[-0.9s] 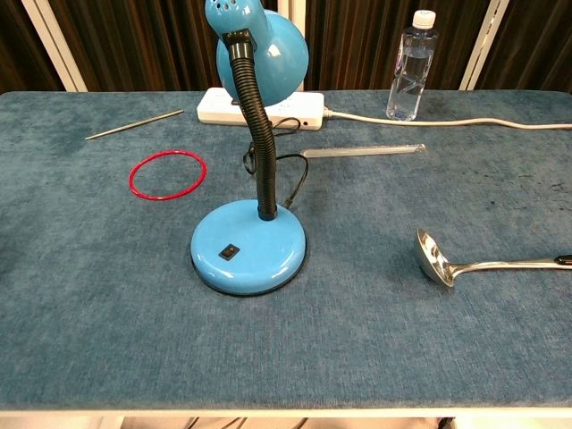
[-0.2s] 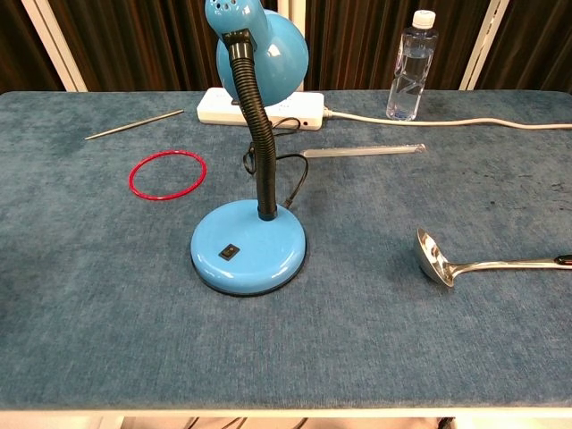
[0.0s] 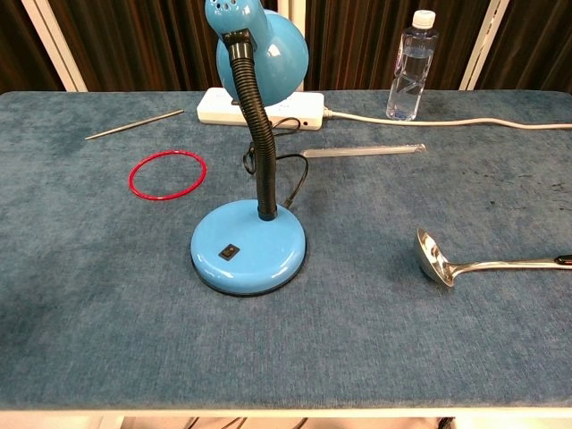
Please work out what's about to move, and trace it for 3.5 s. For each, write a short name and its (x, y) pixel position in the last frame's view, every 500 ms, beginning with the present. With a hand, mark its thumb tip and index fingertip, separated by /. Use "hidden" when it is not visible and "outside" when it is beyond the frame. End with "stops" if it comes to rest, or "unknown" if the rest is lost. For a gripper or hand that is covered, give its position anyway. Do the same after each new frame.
five-fingered robot hand: outside (98, 296)/(170, 212) (148, 309)/(217, 236) (156, 313)/(223, 244) (162, 315)/(227, 253) outside outside outside

